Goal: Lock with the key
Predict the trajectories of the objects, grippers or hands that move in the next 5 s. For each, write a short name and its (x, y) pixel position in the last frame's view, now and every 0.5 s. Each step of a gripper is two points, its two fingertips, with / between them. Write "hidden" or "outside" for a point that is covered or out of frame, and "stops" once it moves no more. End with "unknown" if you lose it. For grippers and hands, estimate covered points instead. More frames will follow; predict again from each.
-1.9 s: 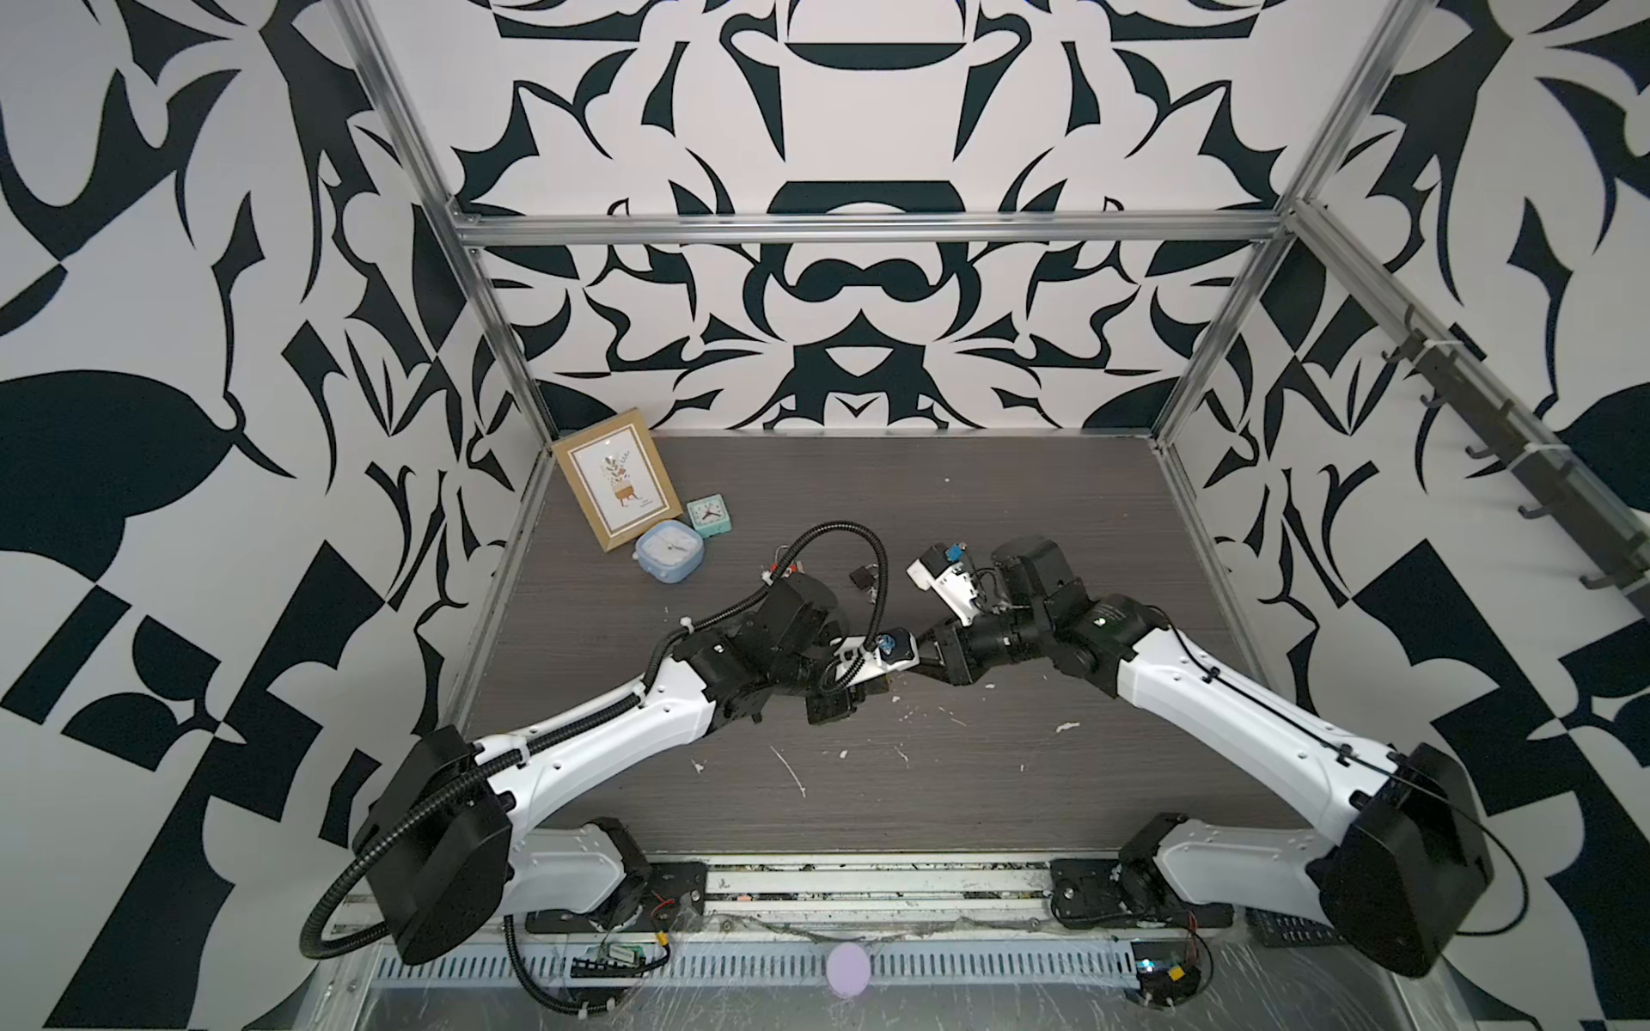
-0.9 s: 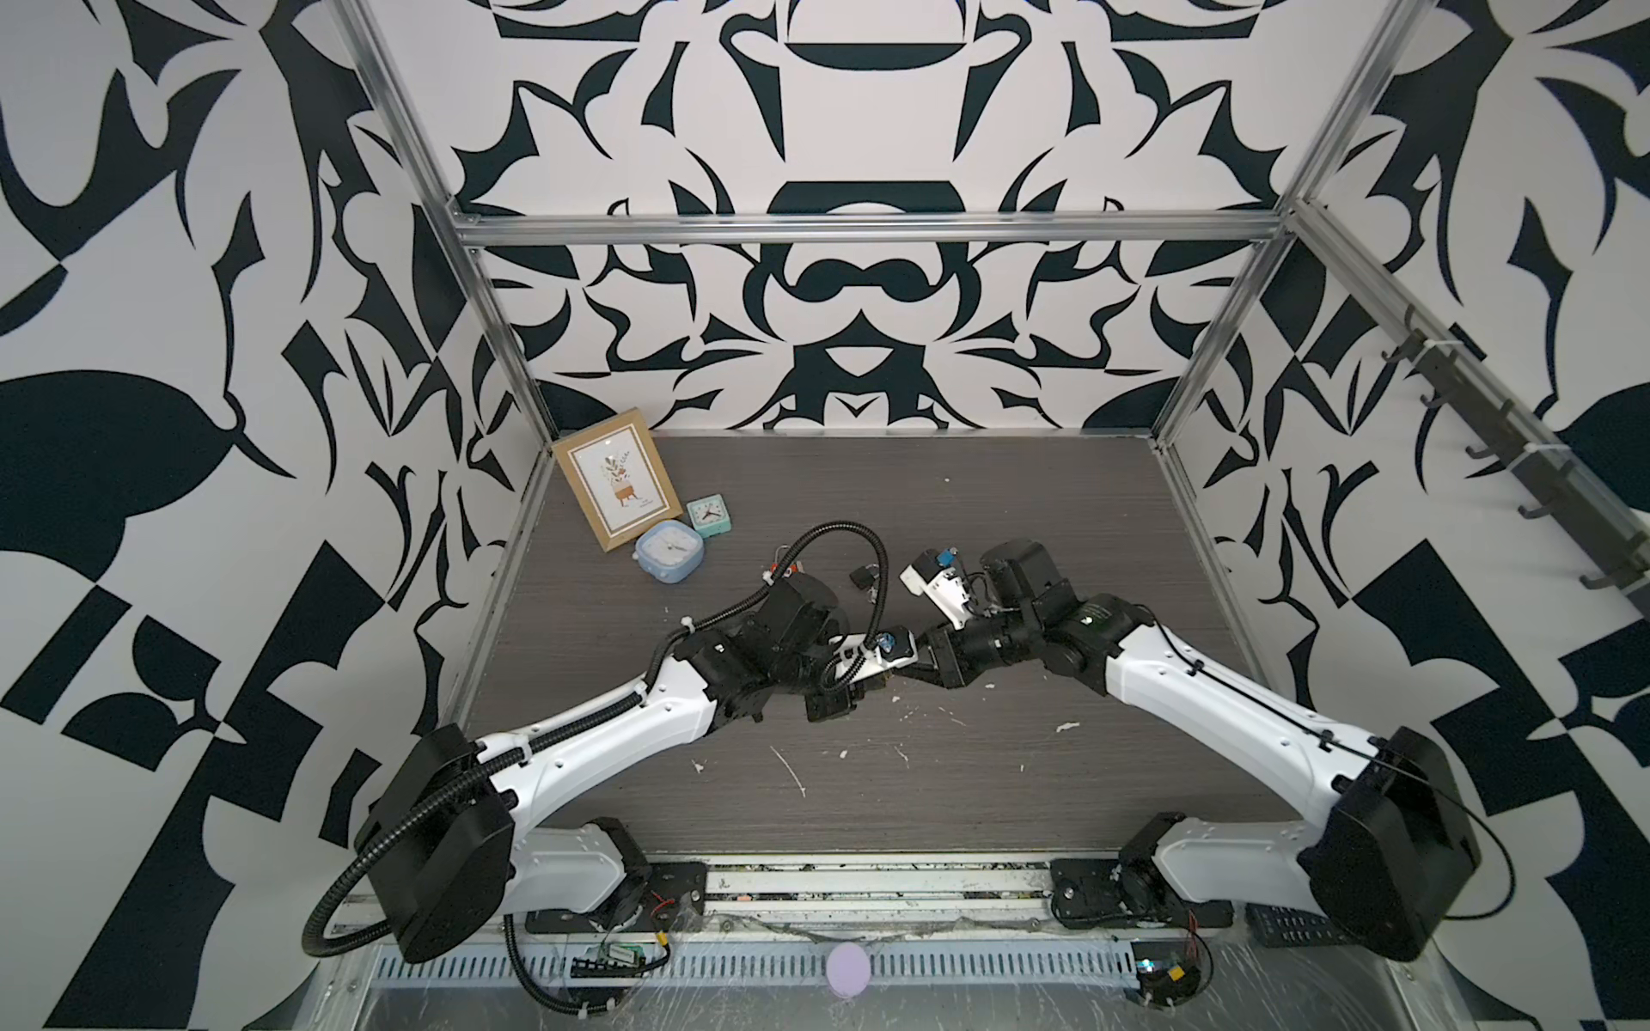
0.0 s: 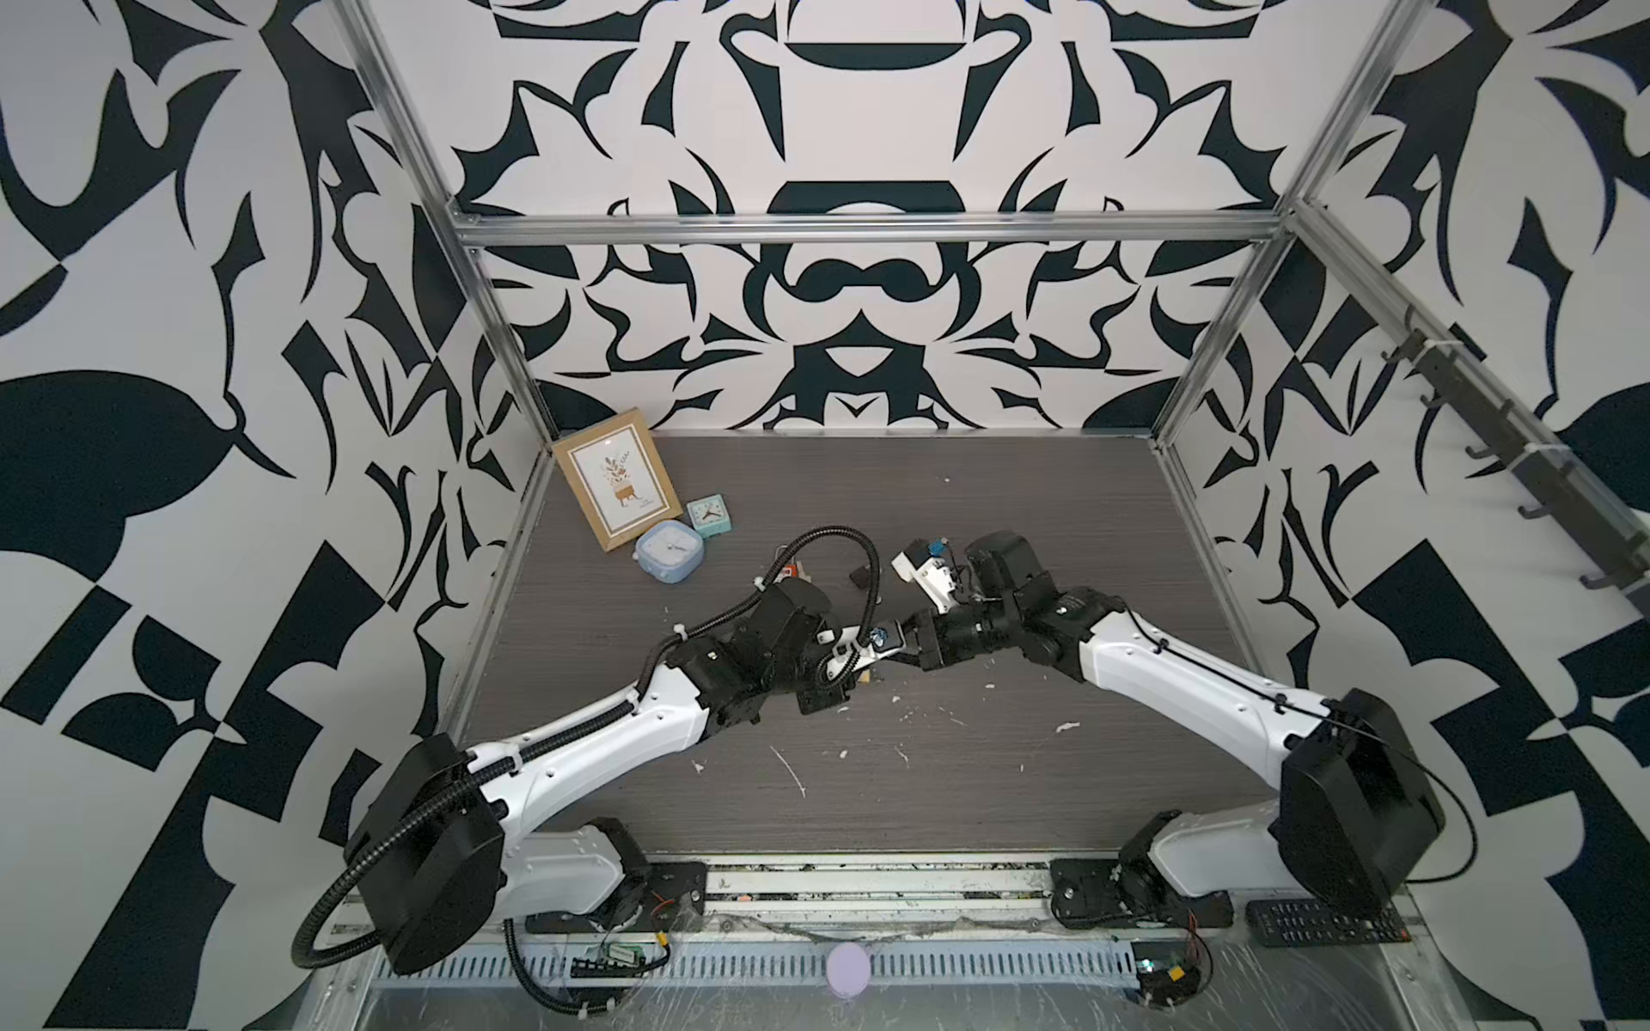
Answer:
robot's left gripper: (861, 650)/(865, 664) (859, 644)/(864, 657) (859, 639)/(865, 652) (860, 636)/(866, 648) (859, 621)/(866, 633) (858, 619)/(865, 631) (849, 635)/(857, 646) (843, 602)/(854, 606) (818, 605)/(826, 598) stops
robot's right gripper: (877, 652)/(878, 652) (873, 645)/(874, 645) (871, 640)/(871, 639) (870, 637)/(871, 637) (866, 624)/(867, 624) (867, 619)/(868, 619) (879, 610)/(890, 608) (895, 614)/(911, 607) (867, 636)/(882, 620) (843, 621)/(855, 611) (831, 616)/(842, 608)

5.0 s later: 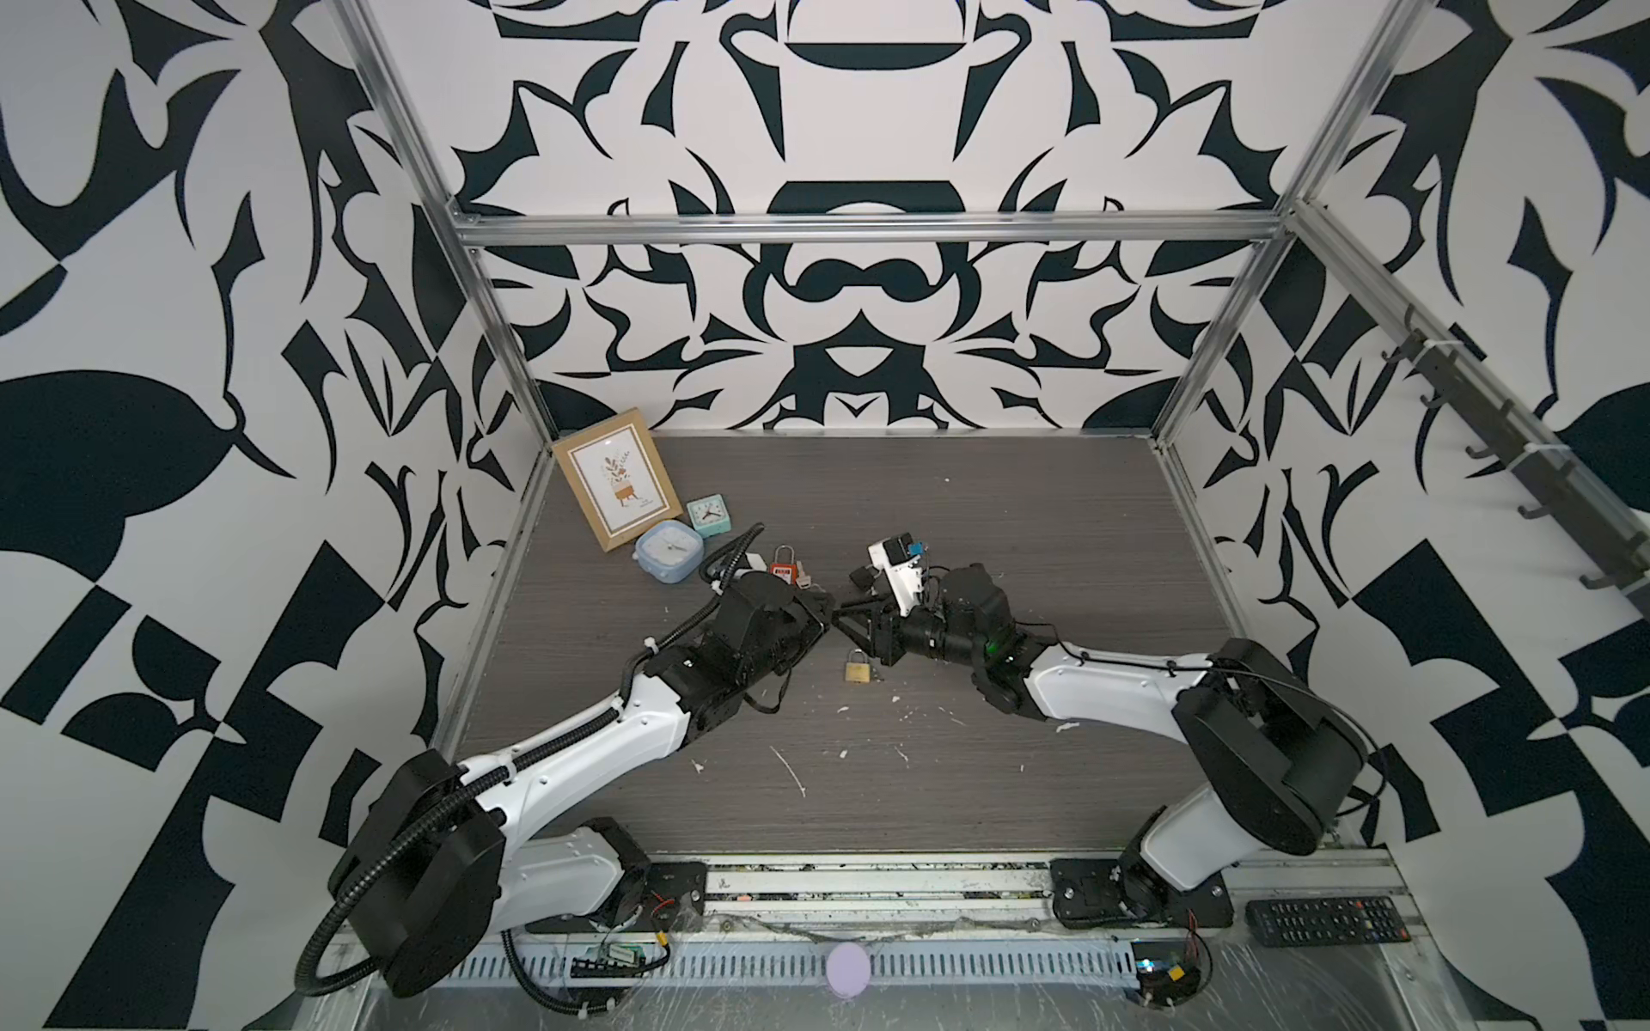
robot's left gripper: (823, 607)/(830, 599) (820, 606)/(827, 598) (808, 597)/(815, 589) (779, 557)/(789, 552) (858, 699)/(871, 701) (850, 759)/(862, 763) (848, 769)/(866, 774) (837, 740)/(880, 751) (755, 619)/(828, 626) (741, 617)/(813, 622) (738, 622)/(810, 628)
robot's right gripper: (831, 616)/(842, 608) (824, 611)/(827, 609) (824, 614)/(825, 613) (865, 655)/(866, 654) (916, 673)/(917, 673) (927, 683)/(928, 682) (926, 686)/(927, 686) (925, 693)/(925, 693) (905, 743)/(906, 742) (886, 759)/(887, 759) (877, 766)/(878, 766)

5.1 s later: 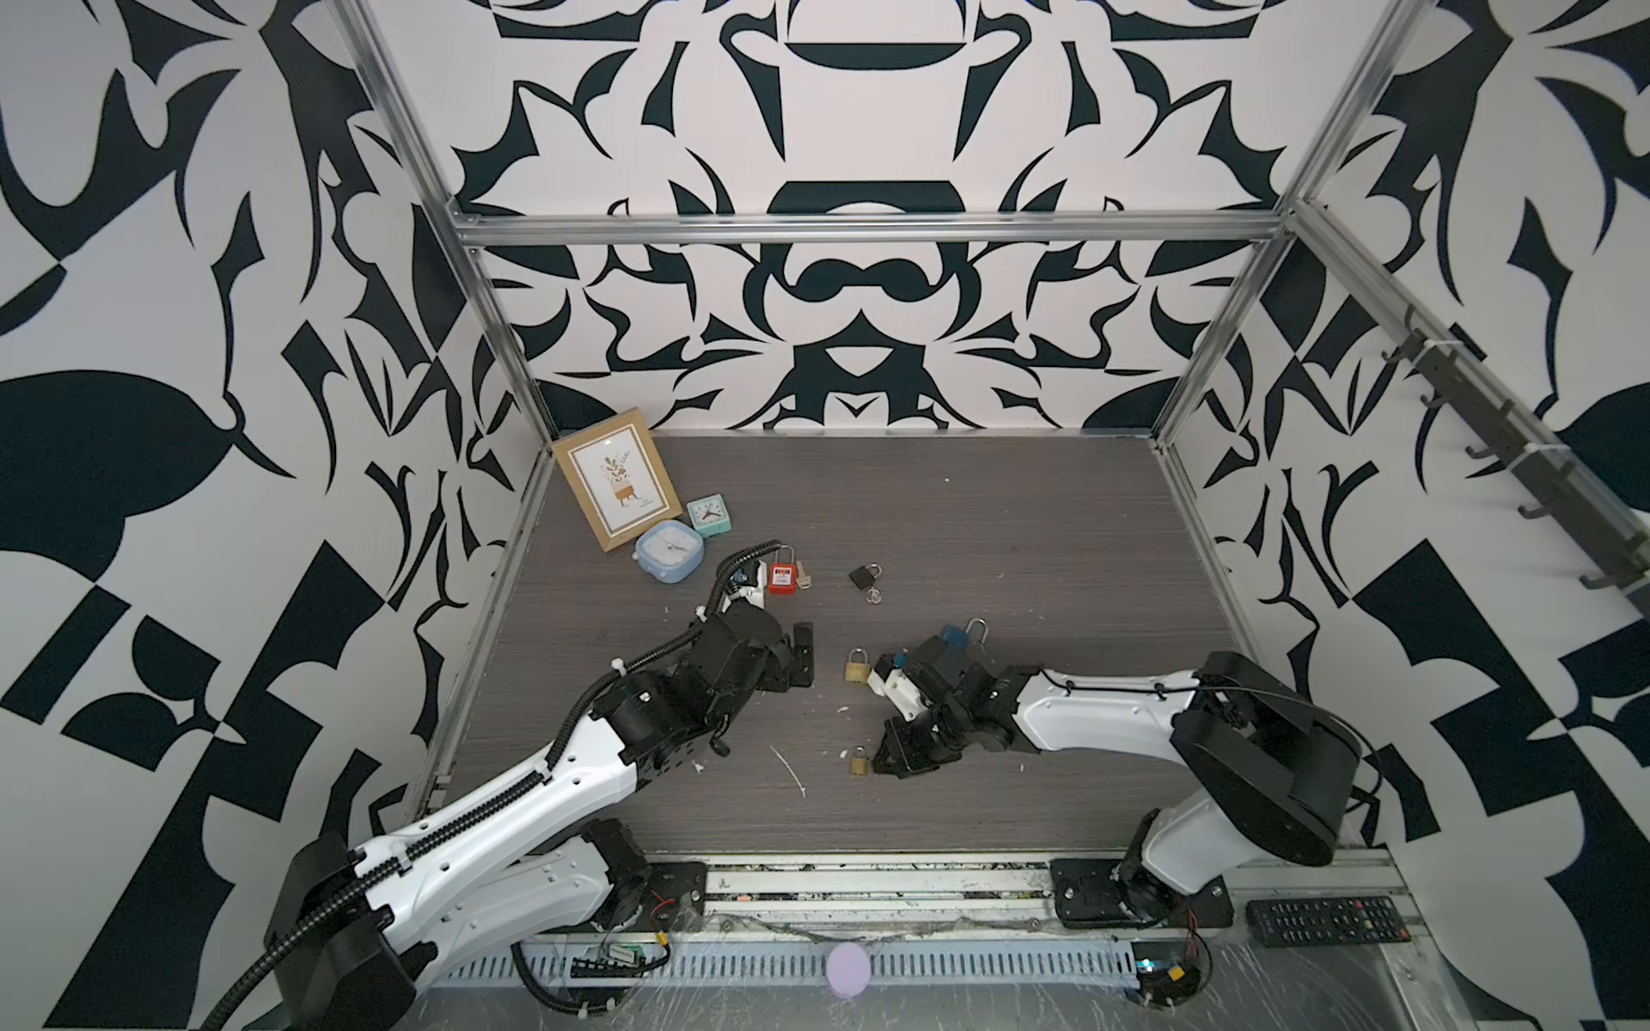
robot's left gripper: (738, 621)/(809, 627) (737, 621)/(808, 627) (735, 622)/(806, 628) (776, 597)/(846, 615) (887, 596)/(947, 629) (917, 604)/(974, 636) (928, 613)/(980, 645) (927, 632)/(968, 658) (936, 635)/(966, 653) (931, 641)/(950, 657) (907, 614)/(919, 638)
robot's right gripper: (874, 767)/(877, 767) (865, 767)/(876, 765) (860, 750)/(882, 743) (950, 632)/(996, 636) (1041, 665)/(1096, 693) (1023, 685)/(1075, 710) (1023, 683)/(1075, 702) (1022, 684)/(1074, 703) (1022, 681)/(1075, 699) (1011, 668)/(1064, 685) (981, 647)/(1018, 641)

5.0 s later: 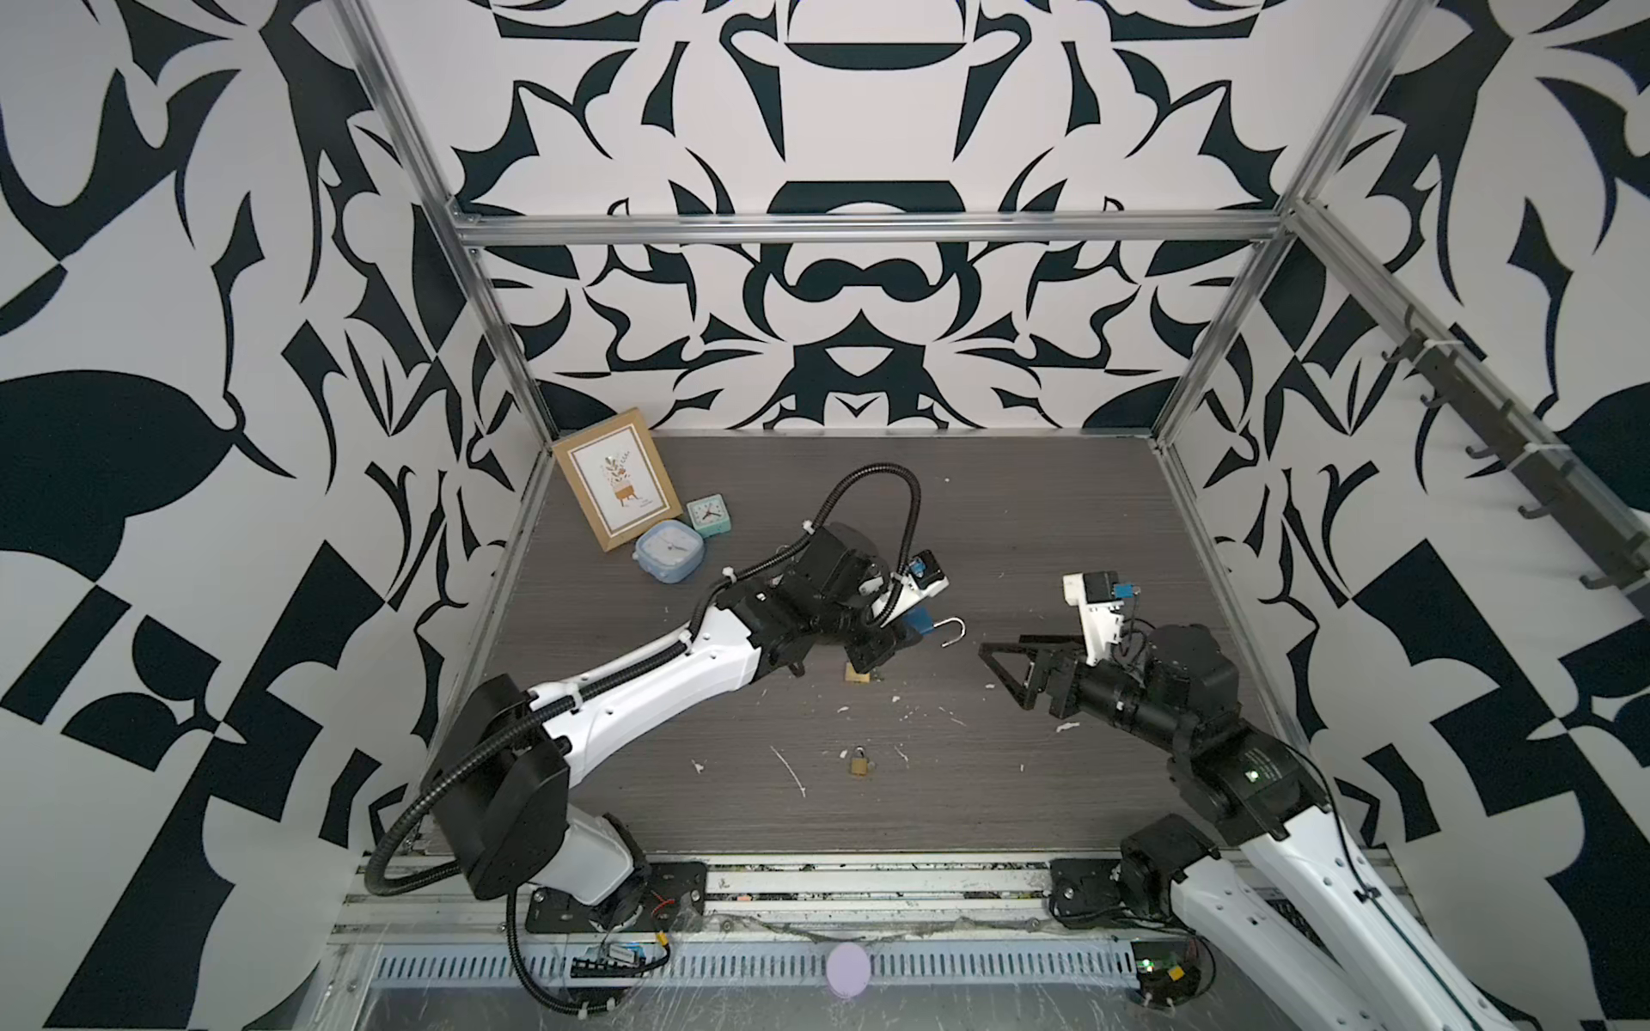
blue padlock: (931, 626) (913, 657) stops
robot's left gripper: (907, 614)/(919, 638) (891, 638)/(898, 666) (899, 644)/(904, 672) (899, 636)/(906, 663) (898, 619)/(907, 644) (904, 619)/(913, 645) (905, 628)/(913, 654) (895, 651)/(901, 678) (900, 635)/(908, 662) stops
robot's right gripper: (981, 647)/(1018, 641) (957, 678)/(981, 669) (946, 665)/(968, 662) (936, 661)/(958, 657) (939, 666)/(961, 664) (940, 657)/(960, 659) (935, 630)/(959, 633) (964, 620)/(994, 631) (951, 630)/(967, 643) (940, 637)/(949, 648) (940, 638)/(941, 639)

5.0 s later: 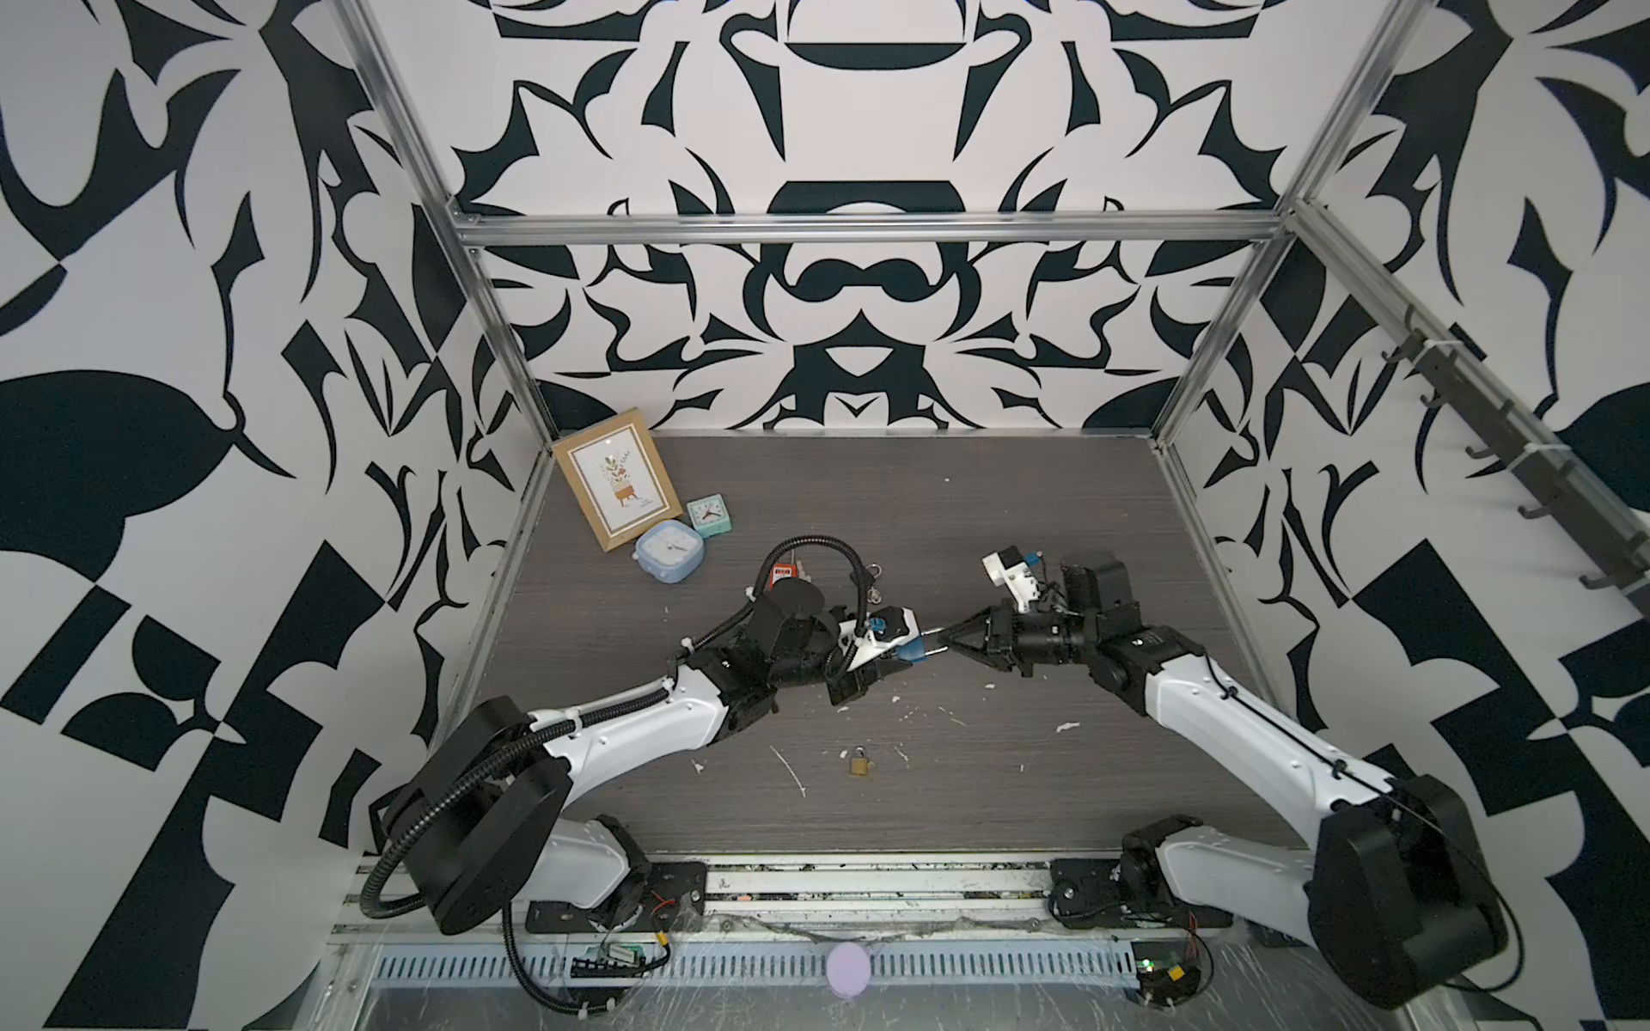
blue padlock: (918, 647) (917, 644) (911, 644) (906, 640) (901, 633) (896, 634) (892, 637) hidden hidden (920, 709) (910, 696)
robot's left gripper: (902, 636)/(910, 663) (902, 636)/(910, 662) (897, 638)/(906, 663) (895, 632)/(906, 656) (891, 624)/(903, 646) (885, 621)/(898, 642) (882, 629)/(895, 648) (889, 629)/(902, 648) (905, 617)/(914, 628) (912, 539)/(935, 577) (854, 523)/(901, 593)
robot's right gripper: (940, 638)/(941, 639) (936, 636)/(938, 637) (925, 639)/(927, 640) (921, 632)/(923, 633) (915, 627)/(917, 627) (907, 625)/(909, 625) (901, 632)/(903, 632) (904, 634)/(906, 634) (908, 627)/(910, 628) (921, 672)/(923, 672) (913, 668)/(915, 669)

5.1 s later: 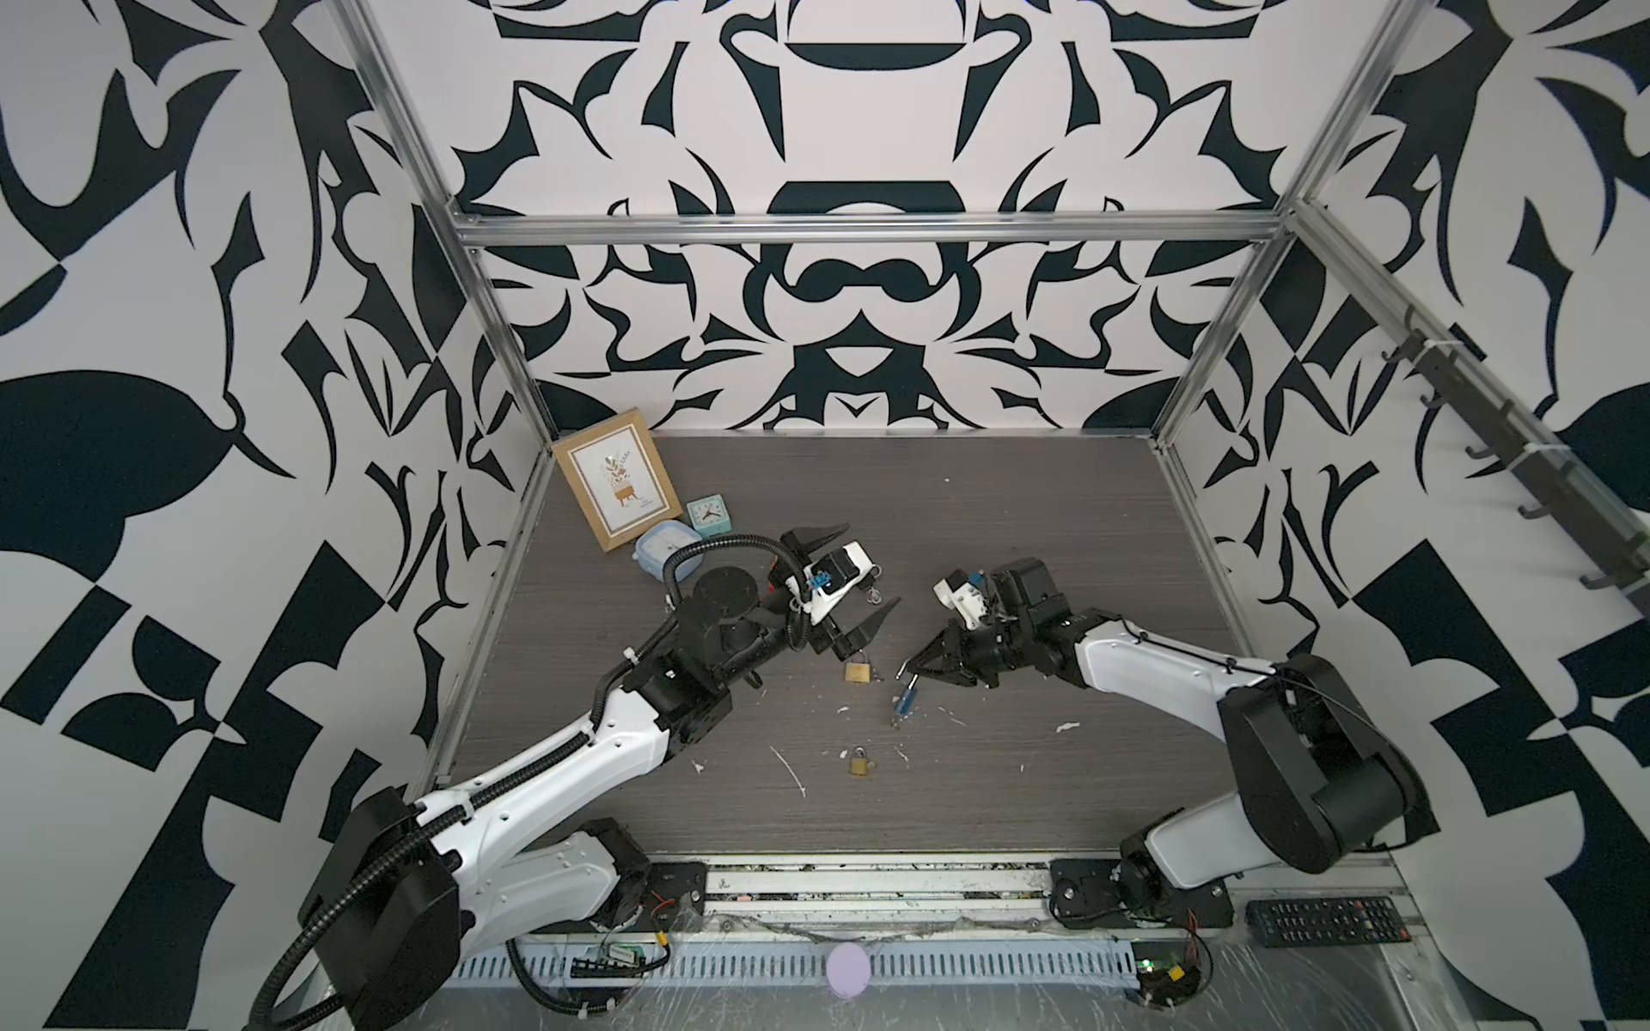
robot's left gripper: (848, 528)/(896, 596) (847, 538)/(894, 603) (850, 545)/(895, 608) (860, 573)/(902, 636) (885, 646)/(938, 693) (890, 704)/(946, 742) (887, 712)/(932, 743) (896, 711)/(929, 736) (903, 710)/(923, 727) (889, 662)/(902, 686) (906, 664)/(914, 692)
robot's right gripper: (910, 666)/(912, 667) (916, 684)/(918, 685) (922, 690)/(933, 694) (928, 680)/(959, 689) (1012, 626)/(1073, 649) (1030, 631)/(1091, 658) (1022, 635)/(1082, 661) (1021, 636)/(1082, 661) (1014, 634)/(1074, 659) (967, 635)/(1008, 652) (927, 656)/(944, 663)

